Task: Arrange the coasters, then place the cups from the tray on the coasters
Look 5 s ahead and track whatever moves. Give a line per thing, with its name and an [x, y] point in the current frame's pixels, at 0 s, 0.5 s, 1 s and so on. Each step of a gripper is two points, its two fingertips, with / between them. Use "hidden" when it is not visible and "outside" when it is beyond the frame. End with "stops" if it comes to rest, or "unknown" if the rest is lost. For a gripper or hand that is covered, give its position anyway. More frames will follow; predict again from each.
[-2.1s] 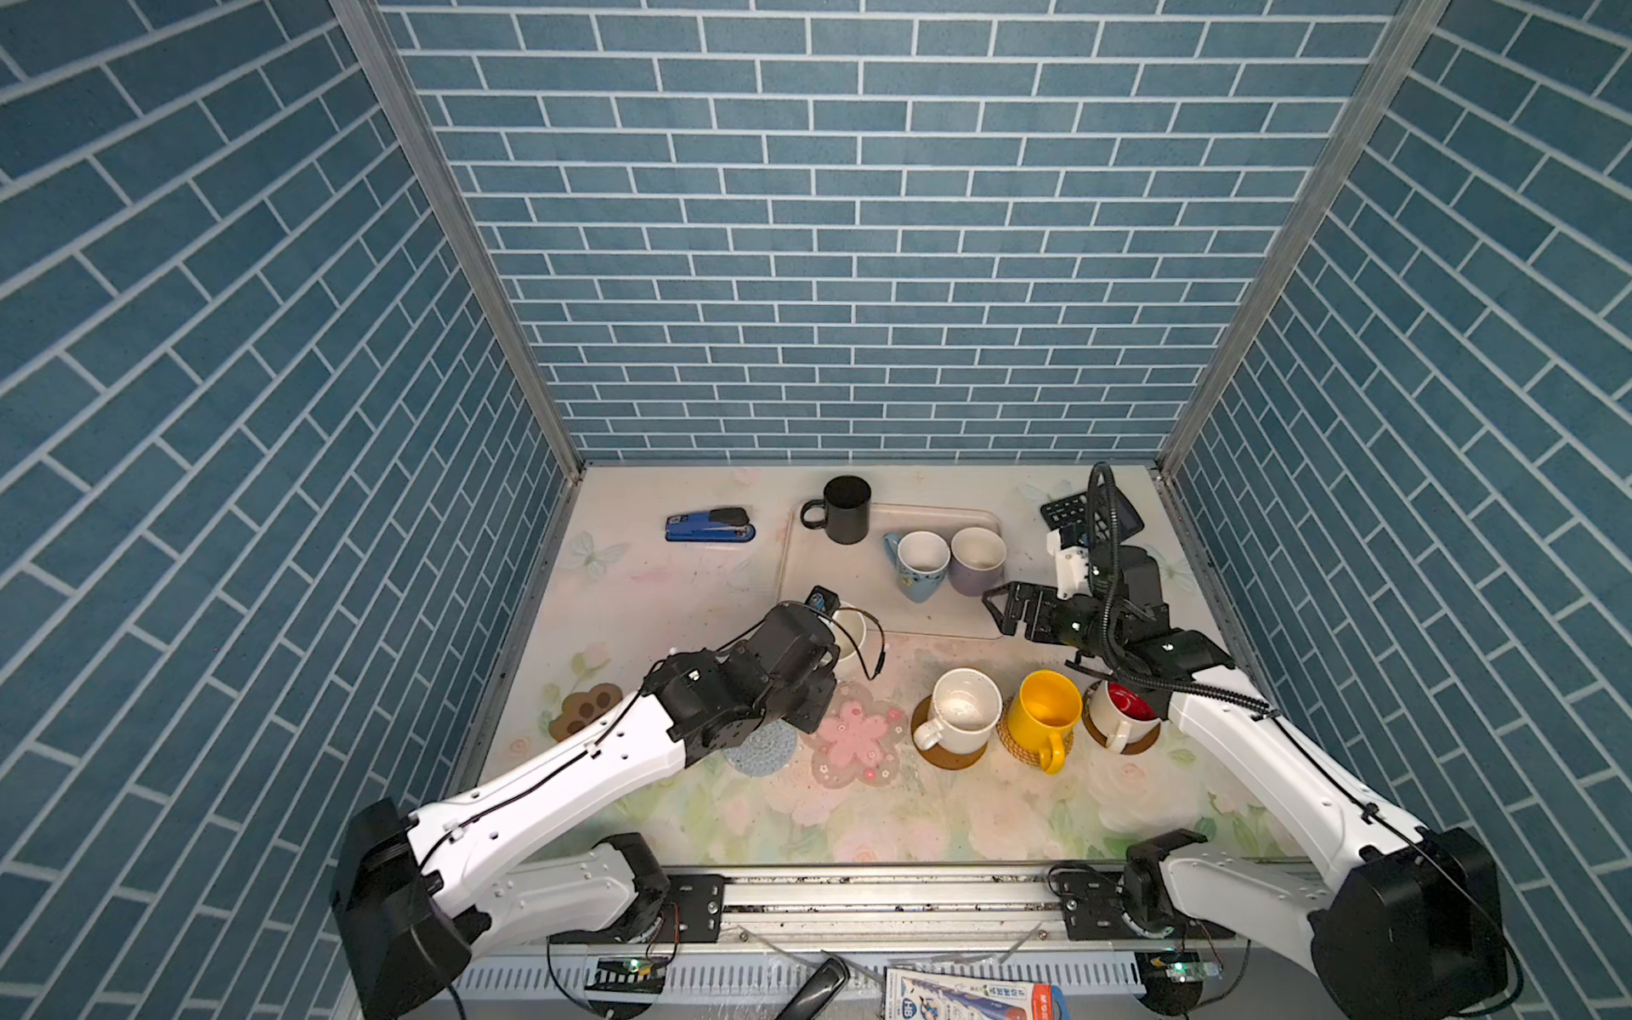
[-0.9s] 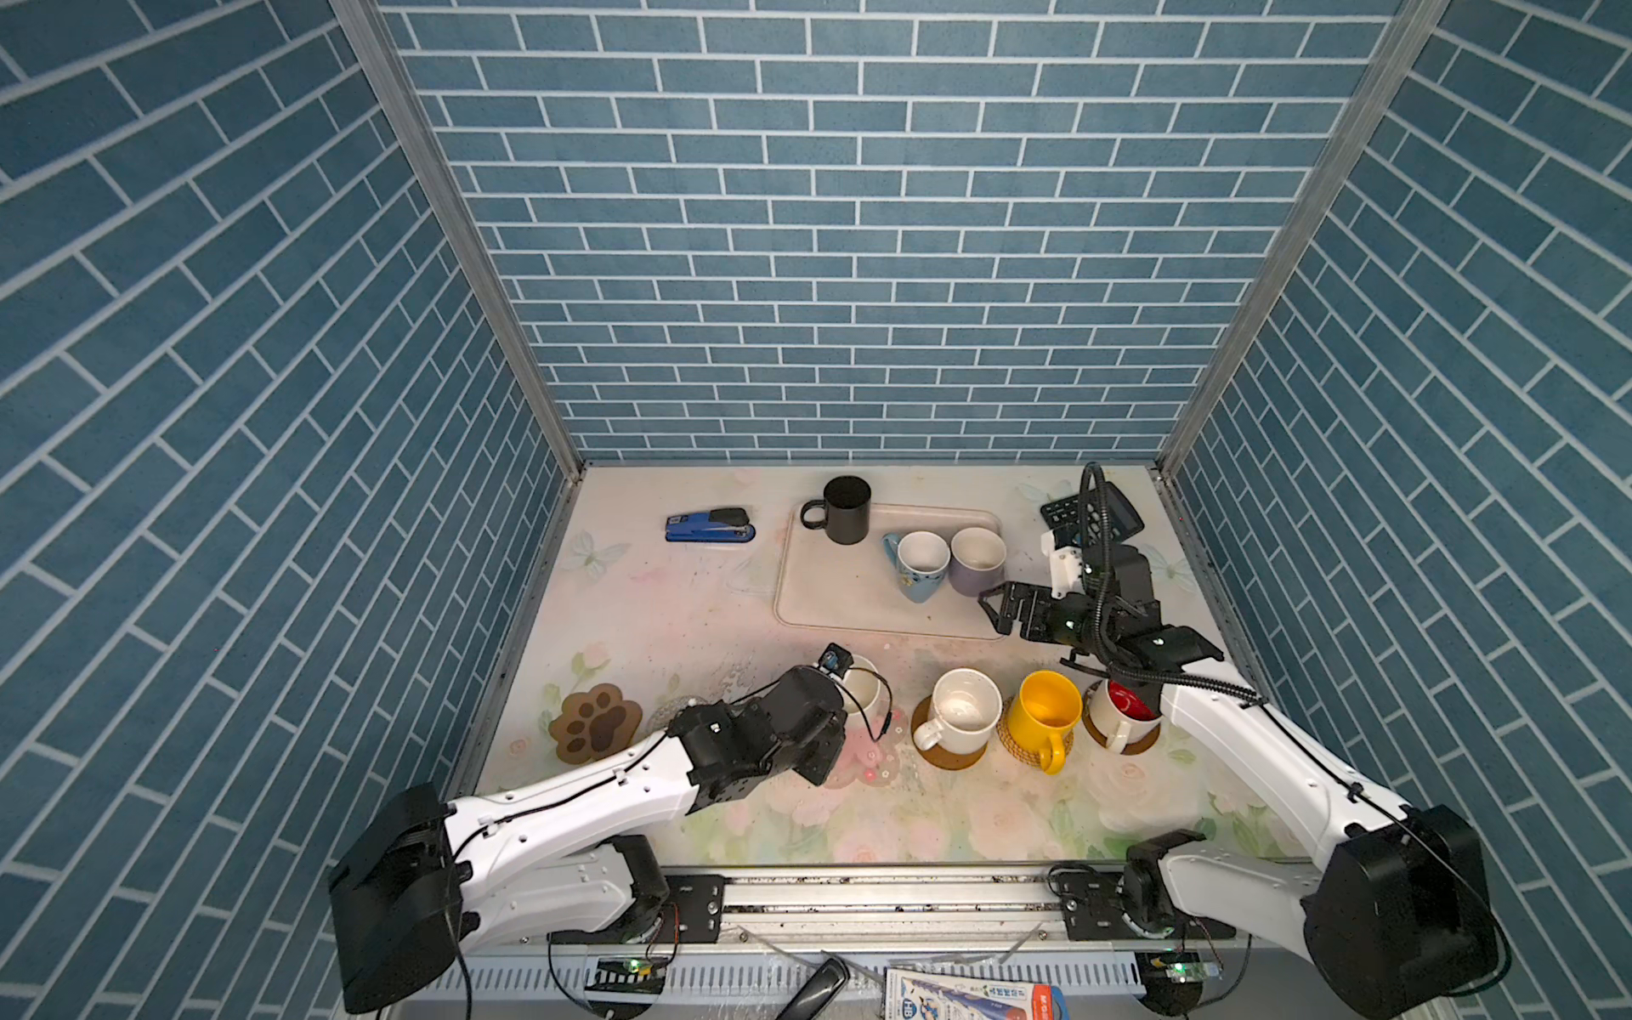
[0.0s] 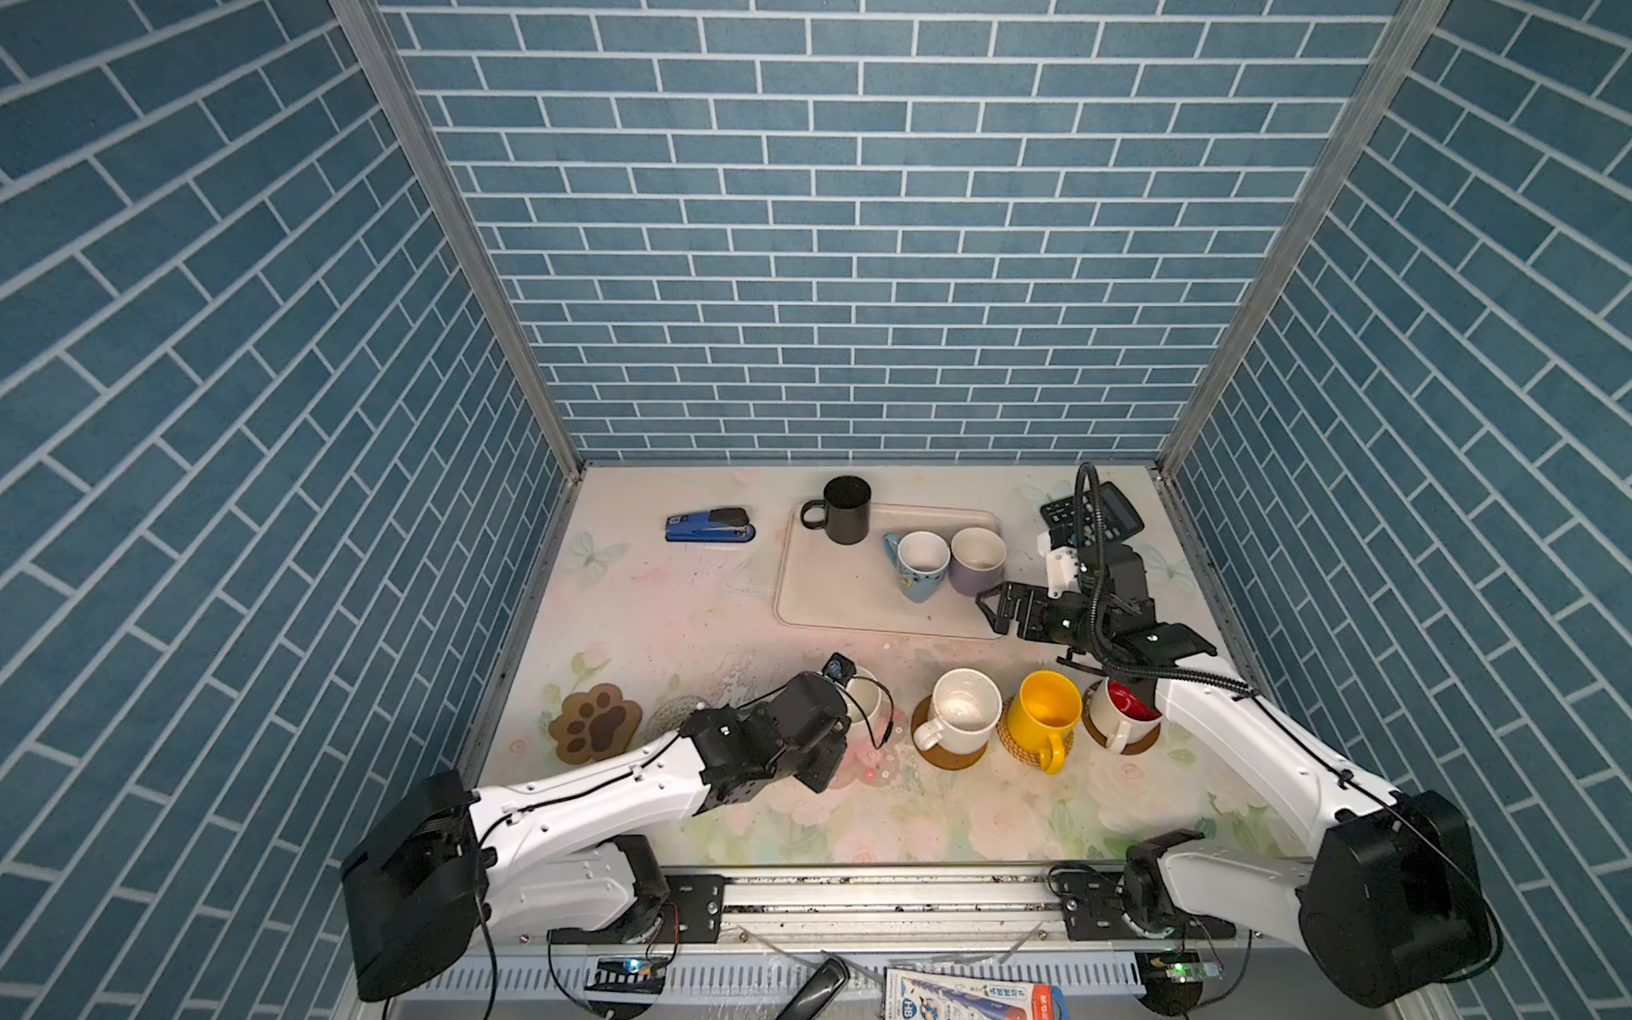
robot's left gripper: [828, 734]/[836, 739] [828, 738]/[836, 744] [822, 748]/[831, 754] [813, 735]/[841, 754] [791, 706]/[851, 743] [765, 677]/[833, 706] [733, 668]/[804, 681] [725, 683]/[793, 689] [713, 695]/[781, 697] [712, 700]/[780, 701] [707, 710]/[774, 710]
robot's right gripper: [978, 598]/[1029, 606] [977, 601]/[1027, 609] [977, 602]/[1027, 609] [977, 602]/[1027, 609] [980, 609]/[1031, 618] [996, 586]/[1017, 590] [961, 502]/[962, 502] [917, 492]/[918, 492] [898, 514]/[899, 514] [888, 531]/[888, 531] [874, 549]/[875, 549]

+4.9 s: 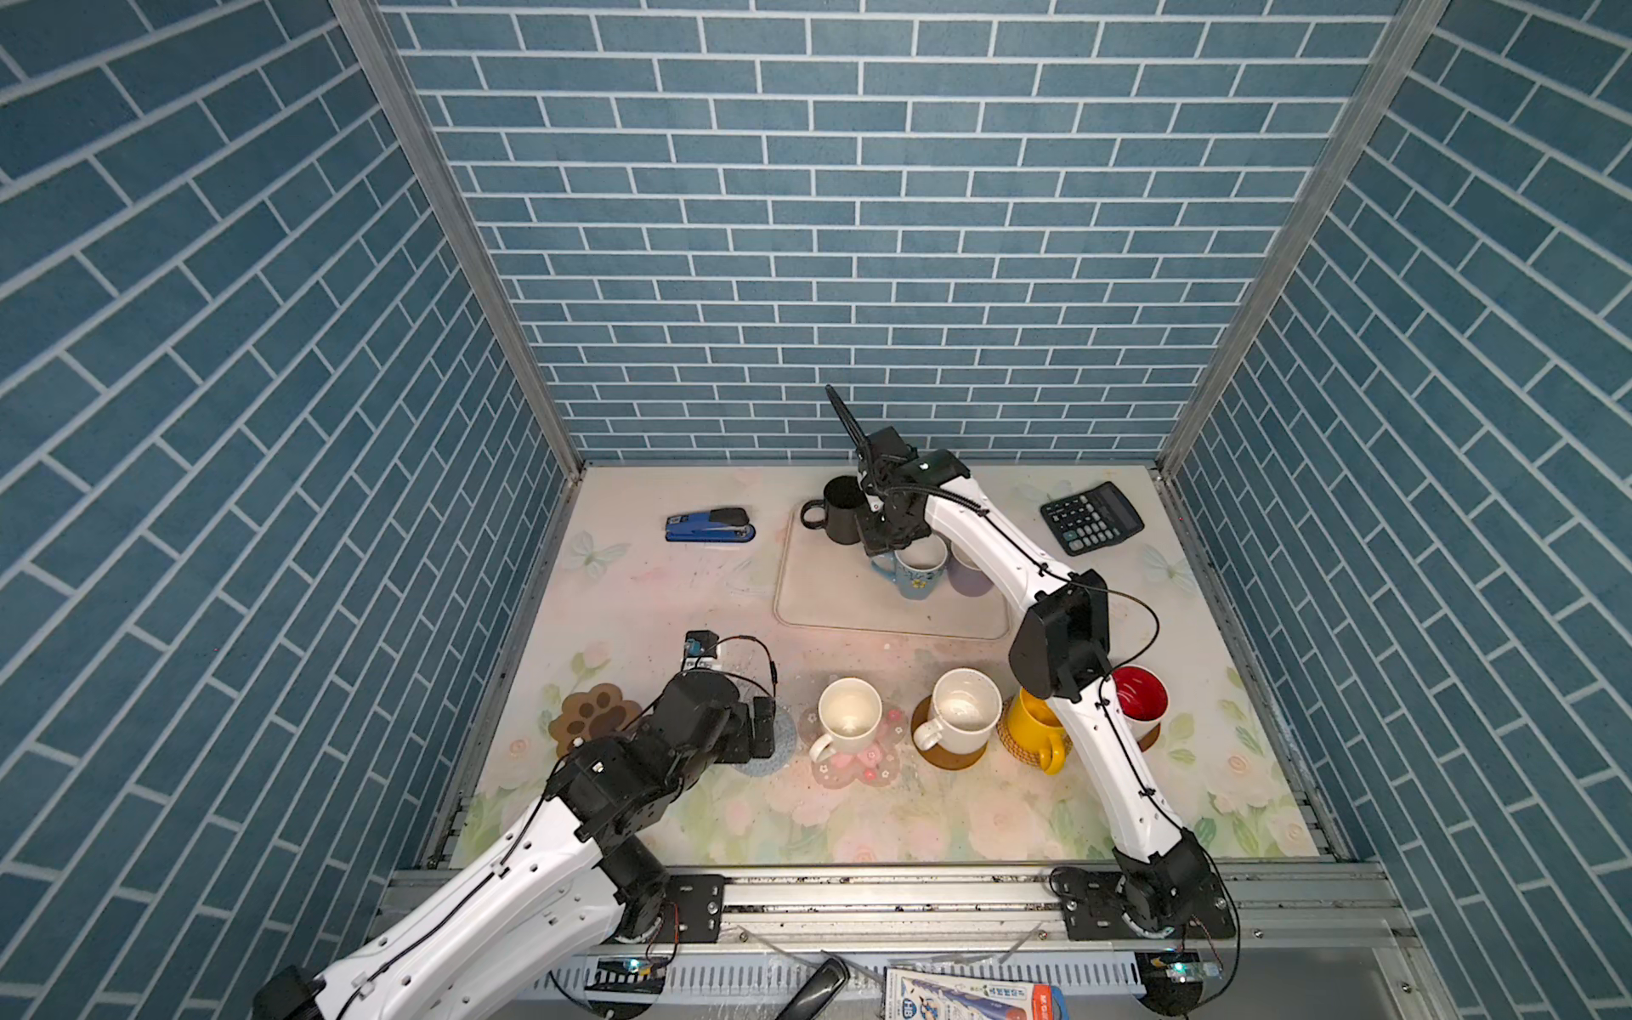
light blue mug: [918, 564] [911, 569] [913, 569] [913, 569] [913, 569] [913, 569] [913, 568] [905, 558] [890, 543] hidden hidden
robot's left gripper: [706, 707]/[774, 706] [712, 704]/[780, 706] [742, 650]/[812, 660] [796, 605]/[862, 622] [848, 591]/[900, 607] [877, 586]/[909, 596] [891, 589]/[901, 592] [889, 588]/[897, 591] [858, 572]/[867, 574] [786, 633]/[796, 635] [747, 696]/[757, 696]
robot's right gripper: [876, 544]/[877, 543] [881, 576]/[882, 575] [891, 528]/[901, 525] [952, 549]/[1009, 544] [991, 597]/[1049, 596] [1003, 599]/[1062, 601] [1004, 595]/[1064, 600] [1002, 597]/[1061, 602] [994, 609]/[1056, 611] [972, 604]/[1034, 601] [935, 592]/[997, 583]

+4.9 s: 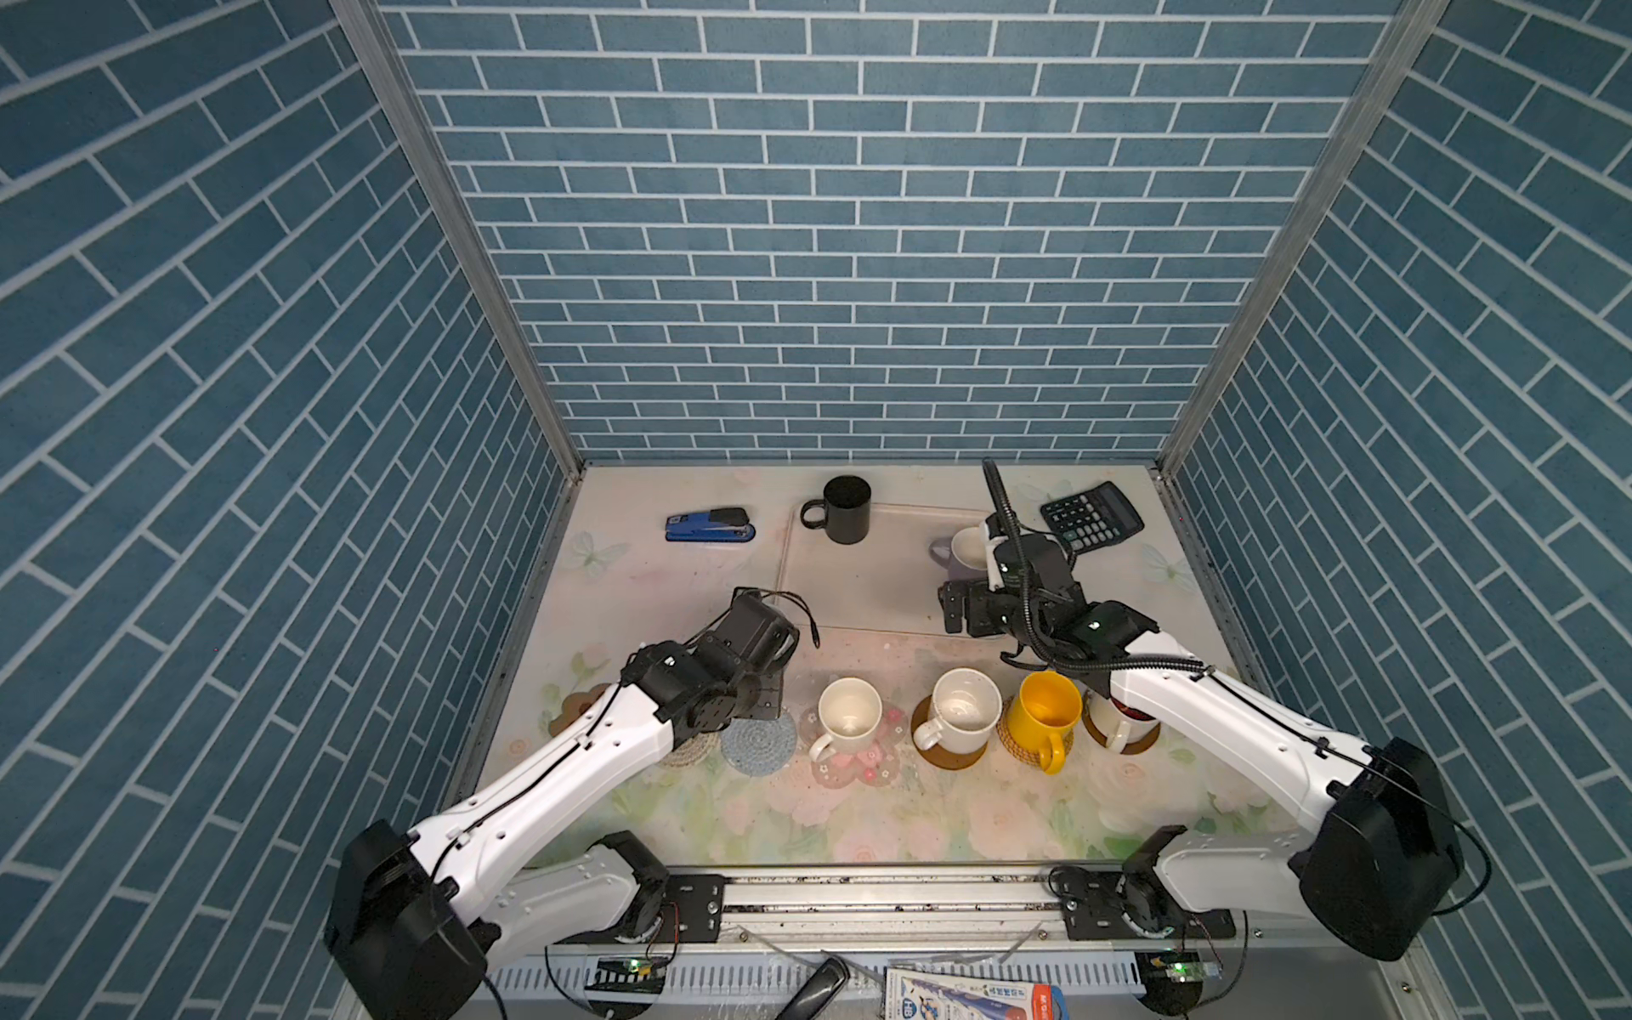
robot's left gripper: [752, 684]/[762, 684] [738, 724]/[749, 724] [739, 738]/[749, 739] [735, 753]/[745, 753] [738, 751]/[749, 751] [744, 754]/[755, 755] [737, 752]/[770, 753] [716, 720]/[787, 723] [701, 675]/[774, 678] [712, 660]/[783, 665] [709, 661]/[779, 664]
robot's right gripper: [941, 593]/[1003, 585] [924, 587]/[985, 577] [923, 595]/[983, 583] [925, 595]/[986, 582] [925, 594]/[985, 581] [926, 593]/[987, 580] [927, 596]/[988, 584] [934, 527]/[996, 542] [943, 518]/[994, 553] [943, 522]/[982, 568] [931, 537]/[962, 584]

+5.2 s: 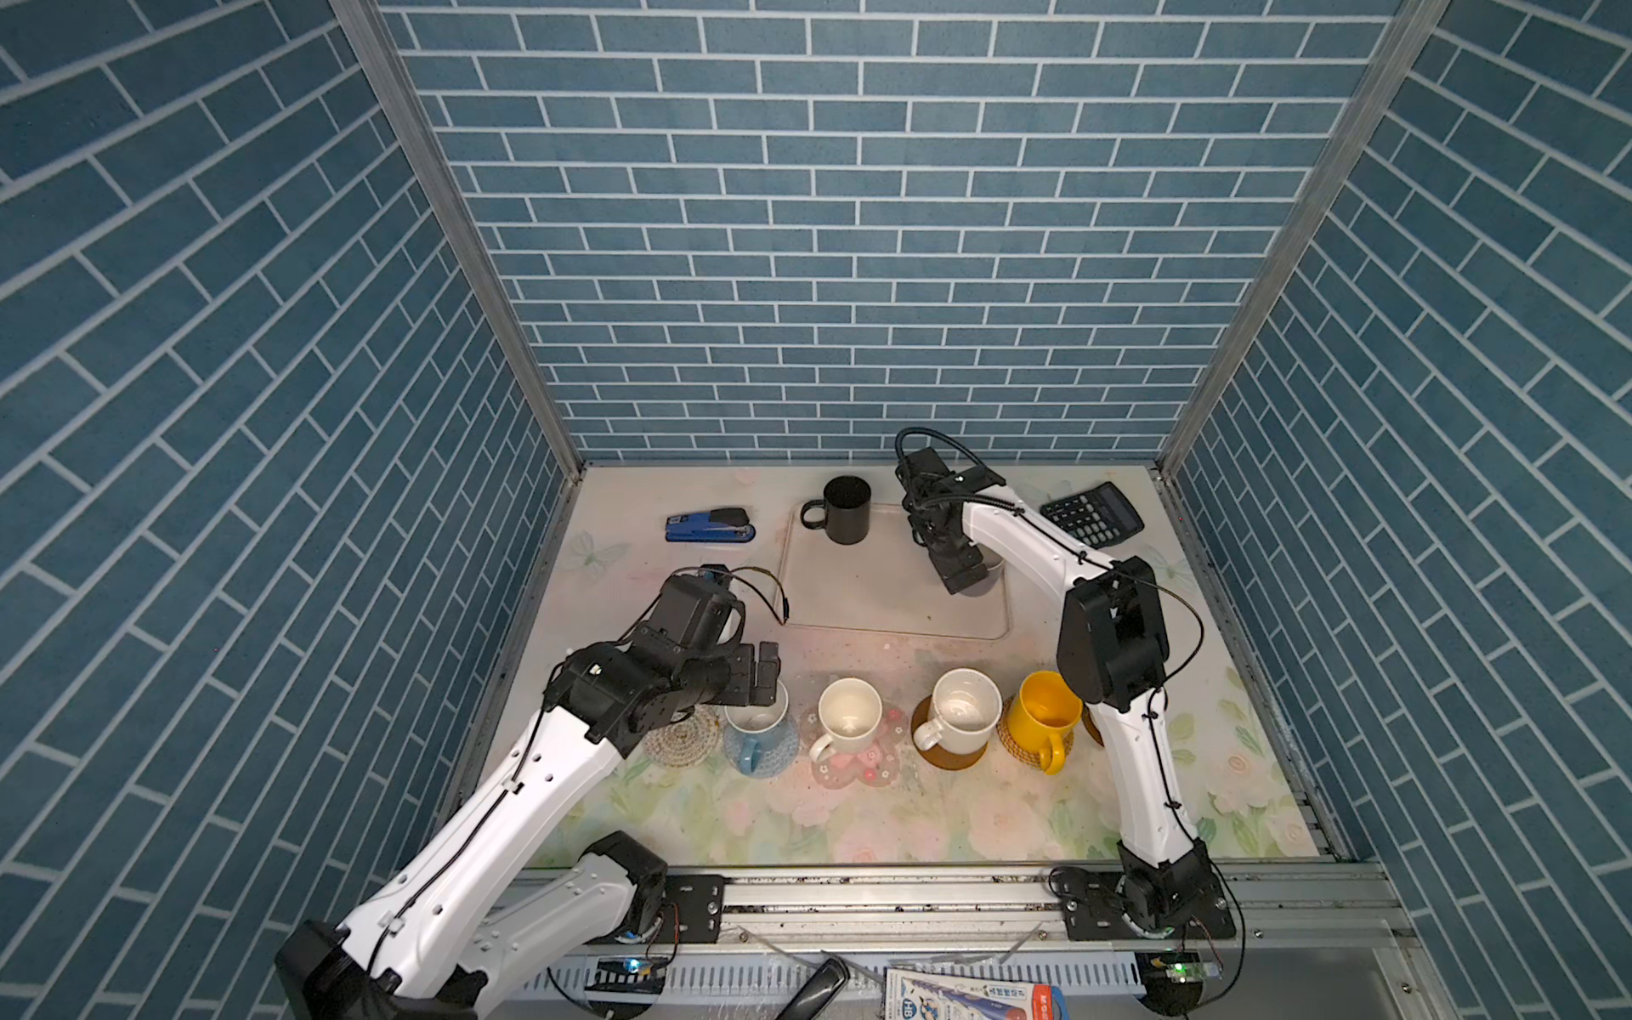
robot's left gripper: [708, 663]/[778, 666] [707, 668]/[777, 671] [710, 669]/[780, 673] [721, 660]/[790, 663] [774, 596]/[836, 604] [871, 549]/[906, 560] [897, 541]/[938, 559] [899, 540]/[945, 560] [895, 563]/[931, 581] [905, 558]/[931, 574] [918, 566]/[934, 577]
robot's right gripper: [934, 533]/[962, 581] [943, 538]/[965, 583] [949, 563]/[966, 596] [947, 544]/[971, 580] [951, 510]/[987, 542] [1024, 500]/[1049, 525] [1041, 535]/[1043, 538] [1024, 527]/[1024, 528] [976, 523]/[977, 524] [968, 529]/[968, 530] [960, 531]/[960, 532]

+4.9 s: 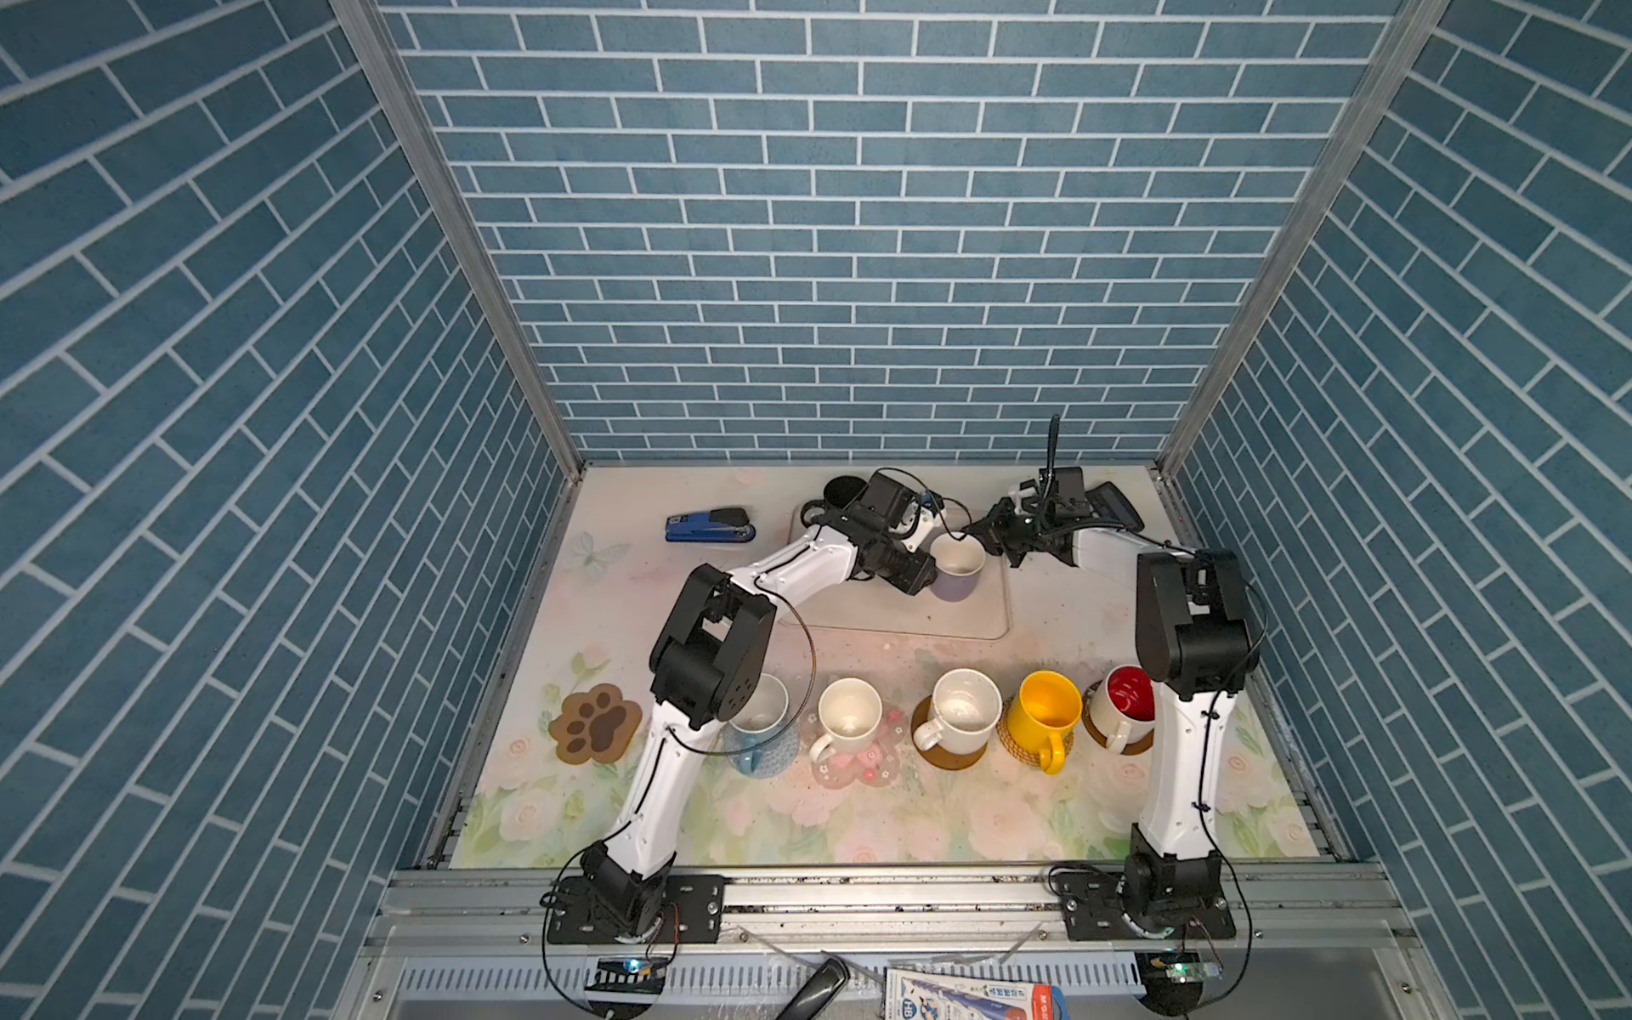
lavender mug: [954, 564] [948, 559] [931, 548] [899, 542] [864, 546] hidden hidden hidden hidden [676, 711] [676, 711]
robot's left gripper: [915, 564]/[935, 577] [925, 571]/[932, 575] [917, 568]/[924, 573] [892, 541]/[900, 544] [852, 555]/[861, 558] [779, 569]/[789, 570] [705, 624]/[715, 623] [672, 688]/[683, 685] [669, 722]/[680, 719] [671, 732]/[681, 729] [665, 738]/[692, 730]
robot's right gripper: [960, 531]/[960, 532] [959, 526]/[960, 527] [956, 519]/[968, 540] [971, 501]/[987, 521] [977, 520]/[994, 539] [953, 526]/[971, 543] [920, 516]/[939, 530] [908, 515]/[927, 528] stops

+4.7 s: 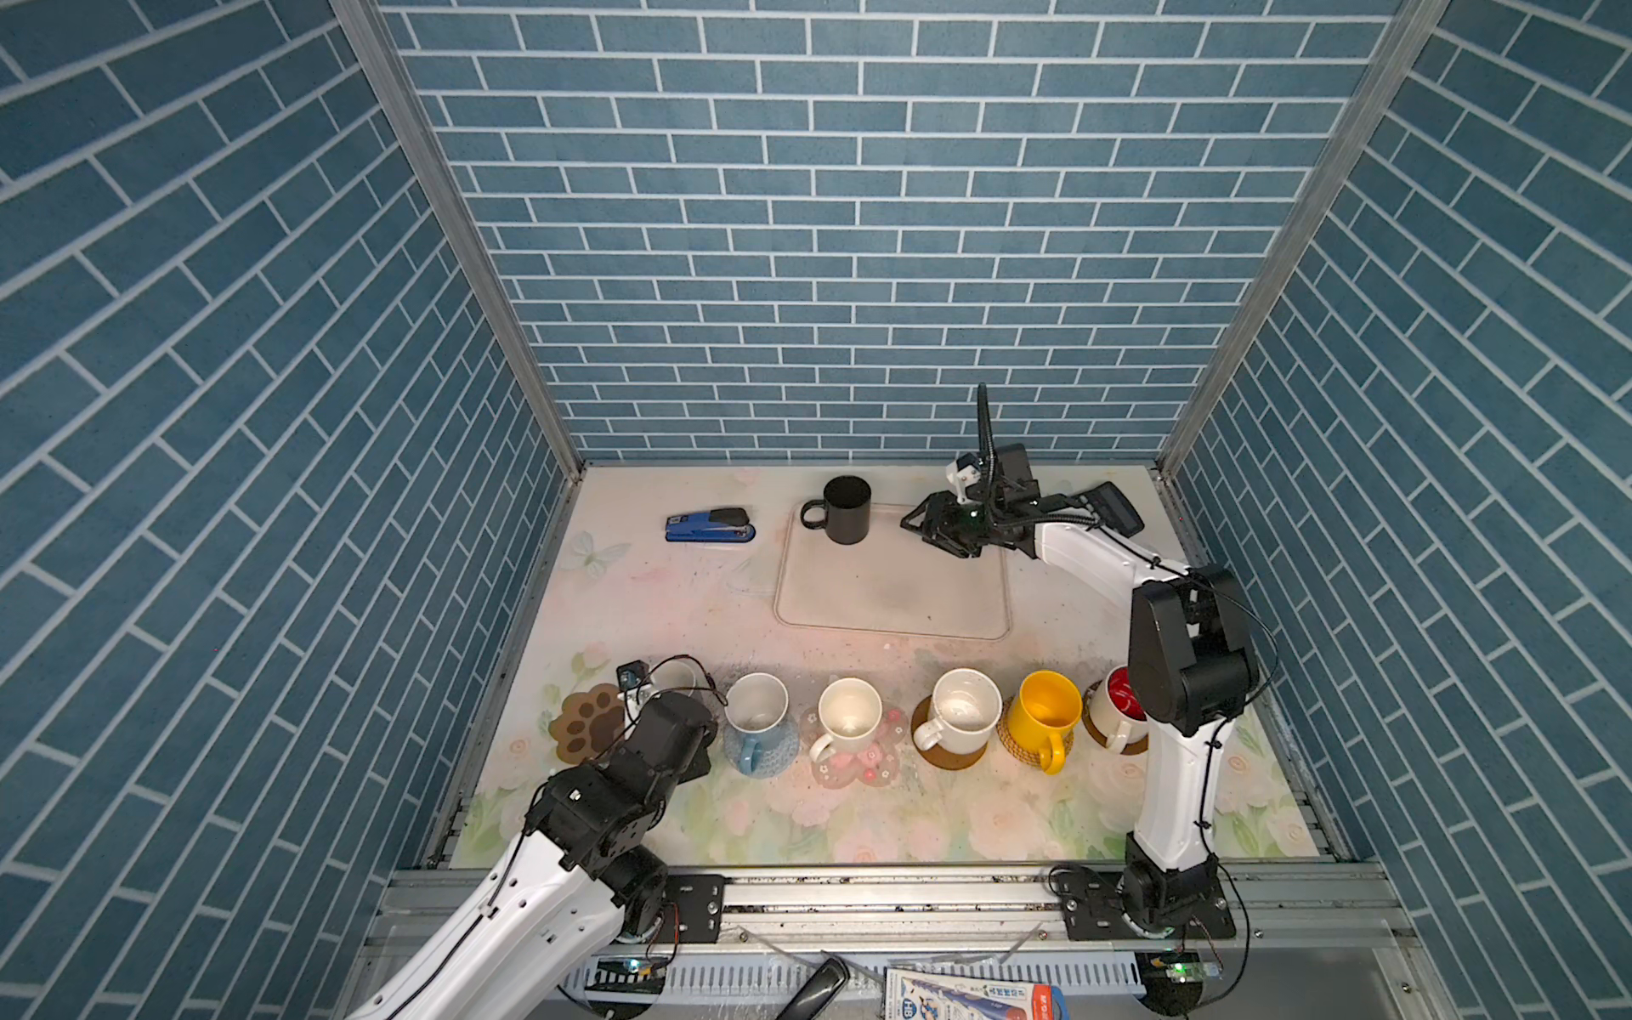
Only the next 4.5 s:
robot's left gripper: [672, 734]/[682, 731] [659, 741]/[695, 729] [638, 699]/[703, 679] [688, 600]/[763, 596] [759, 506]/[811, 502] [773, 481]/[814, 474] [777, 508]/[812, 499] [786, 533]/[819, 526] [789, 520]/[824, 515] [830, 506]/[852, 511]
robot's right gripper: [901, 523]/[921, 536] [900, 523]/[921, 536] [898, 522]/[919, 534] [899, 522]/[938, 539] [925, 533]/[969, 545] [931, 530]/[977, 541] [934, 537]/[980, 548] [934, 538]/[981, 548] [939, 533]/[987, 544] [953, 547]/[1002, 556]

